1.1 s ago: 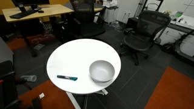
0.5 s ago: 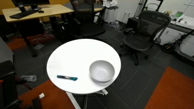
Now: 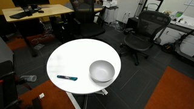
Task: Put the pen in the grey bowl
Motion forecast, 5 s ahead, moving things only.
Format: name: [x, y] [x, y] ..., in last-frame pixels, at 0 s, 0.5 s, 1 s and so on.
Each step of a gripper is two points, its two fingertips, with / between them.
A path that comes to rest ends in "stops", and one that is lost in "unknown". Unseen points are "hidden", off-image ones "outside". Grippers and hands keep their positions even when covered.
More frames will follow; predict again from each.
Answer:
gripper: [30, 15]/[26, 9] [35, 25]/[36, 18] [39, 37]/[43, 28] [40, 51]/[48, 40] [44, 62]/[53, 50] [50, 70]/[59, 58] [56, 76]/[64, 64] [60, 77]/[68, 66] [62, 79]/[69, 68] [64, 80]/[70, 69] [64, 83]/[70, 71]

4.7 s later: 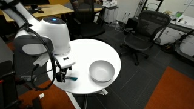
teal and black marker pen: [67, 78] [67, 78] [67, 78] [67, 78] [67, 72] [68, 65] [76, 60] [84, 55] [92, 54] [98, 58] [103, 61]
gripper: [64, 81]/[70, 70] [64, 83]/[70, 72] [65, 83]/[70, 75] [68, 79]/[69, 77] [68, 75]/[69, 73] [69, 67]/[70, 65] [77, 58]/[77, 56] [86, 54]/[86, 51] [93, 56]/[93, 54] [100, 60]/[100, 58] [104, 64]/[104, 62]

